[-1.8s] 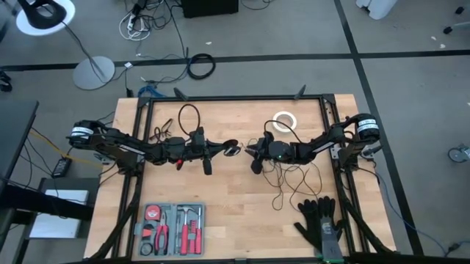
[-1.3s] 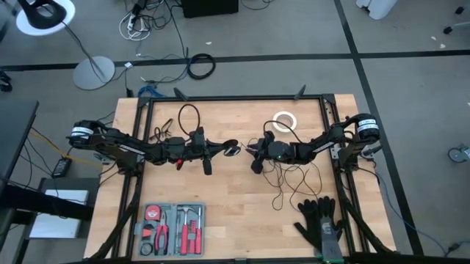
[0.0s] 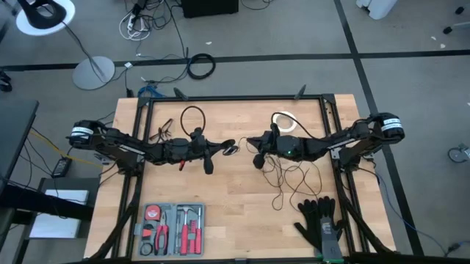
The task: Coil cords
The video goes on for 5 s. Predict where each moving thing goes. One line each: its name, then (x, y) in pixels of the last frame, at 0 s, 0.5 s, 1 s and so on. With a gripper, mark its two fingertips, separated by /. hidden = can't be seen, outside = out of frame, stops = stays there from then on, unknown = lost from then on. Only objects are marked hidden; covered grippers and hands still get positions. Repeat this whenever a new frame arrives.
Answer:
black spool: (230, 147) (229, 147) (227, 145) (223, 136) (221, 132) (222, 131) (222, 130) (223, 134) (224, 138) (224, 140) (223, 136)
robot's left gripper: (224, 145)/(224, 145) (223, 145)/(223, 145) (221, 144)/(221, 144) (217, 135)/(217, 135) (216, 132)/(216, 132) (217, 132)/(217, 132) (217, 130)/(217, 130) (220, 132)/(220, 132) (220, 139)/(220, 139) (219, 140)/(219, 140) (218, 136)/(218, 136)
robot's right gripper: (246, 140)/(246, 140) (237, 135)/(237, 135) (242, 126)/(242, 126) (233, 125)/(233, 125) (217, 138)/(217, 138) (219, 140)/(219, 140) (224, 145)/(224, 145) (233, 145)/(233, 145) (236, 138)/(236, 138) (229, 136)/(229, 136) (223, 137)/(223, 137)

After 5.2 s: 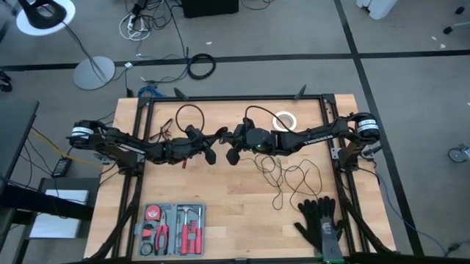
robot's right gripper: (223, 138)/(223, 138) (221, 141)/(222, 140) (225, 151)/(226, 149) (246, 147)/(248, 144) (245, 152)/(247, 149) (242, 153)/(244, 146) (234, 155)/(236, 148) (231, 151)/(231, 150) (233, 149)/(233, 149) (233, 154)/(233, 152) (233, 158)/(234, 153)

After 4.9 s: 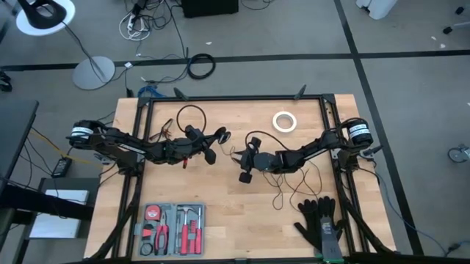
black spool: (222, 136) (223, 136) (223, 136) (223, 136) (224, 138) (227, 144) (228, 148) (226, 148) (222, 147) stops
robot's left gripper: (217, 136)/(217, 136) (217, 136)/(217, 136) (218, 136)/(218, 136) (217, 136)/(217, 136) (218, 139)/(218, 139) (222, 141)/(222, 141) (222, 150)/(222, 151) (221, 148)/(221, 148) (216, 147)/(216, 147) stops
robot's right gripper: (233, 158)/(234, 153) (233, 154)/(234, 149) (235, 150)/(235, 146) (235, 149)/(235, 149) (240, 142)/(240, 142) (247, 142)/(247, 142) (249, 137)/(249, 137) (239, 144)/(239, 143) (237, 148)/(237, 147) stops

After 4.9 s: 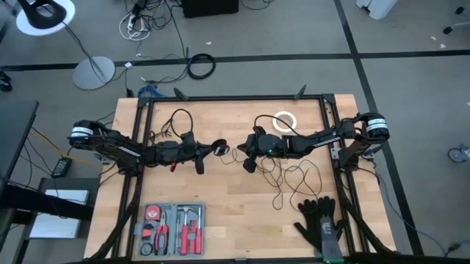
robot's right gripper: (237, 147)/(238, 146) (237, 147)/(238, 146) (237, 147)/(238, 146) (237, 147)/(238, 146) (234, 145)/(235, 144) (236, 149)/(236, 148) (230, 151)/(231, 150) (223, 164)/(224, 161) (228, 171)/(229, 166) (224, 164)/(225, 159) (233, 162)/(233, 161)

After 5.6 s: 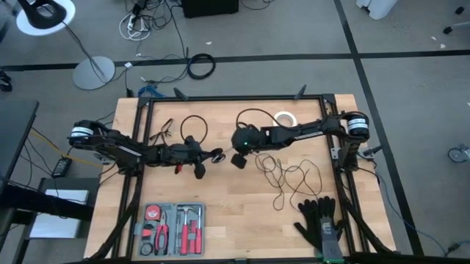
black spool: (218, 155) (219, 148) (221, 143) (221, 142) (214, 138) (213, 149) (212, 155) (211, 152) (210, 150) stops
robot's left gripper: (213, 154)/(213, 154) (217, 142)/(217, 142) (219, 140)/(219, 140) (217, 143)/(217, 143) (210, 139)/(210, 139) (209, 155)/(209, 155) (207, 151)/(207, 151) (205, 149)/(205, 149) stops
robot's right gripper: (232, 147)/(232, 147) (213, 148)/(213, 148) (214, 155)/(214, 154) (230, 158)/(230, 158) (228, 165)/(228, 165) (234, 153)/(234, 153) (225, 147)/(225, 146) (226, 148)/(226, 145) (232, 153)/(233, 151) (241, 144)/(242, 142) (231, 140)/(232, 138)

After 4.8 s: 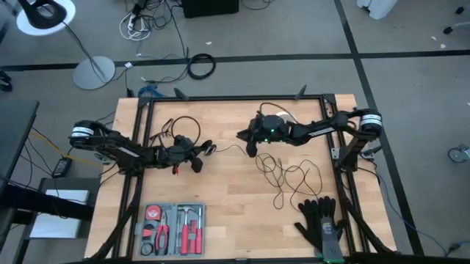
robot's left gripper: (204, 148)/(204, 148) (203, 148)/(203, 148) (203, 148)/(203, 148) (203, 148)/(203, 148) (204, 149)/(204, 149) (206, 150)/(206, 150) (211, 147)/(211, 147) (213, 144)/(213, 144) (206, 145)/(206, 145) stops
robot's right gripper: (235, 137)/(236, 135) (233, 143)/(234, 139) (235, 147)/(236, 143) (237, 150)/(237, 149) (233, 140)/(233, 140) (217, 139)/(217, 139) (209, 152)/(209, 152) (222, 157)/(222, 156) (229, 161)/(230, 160) (223, 162)/(223, 161) (223, 167)/(224, 164)

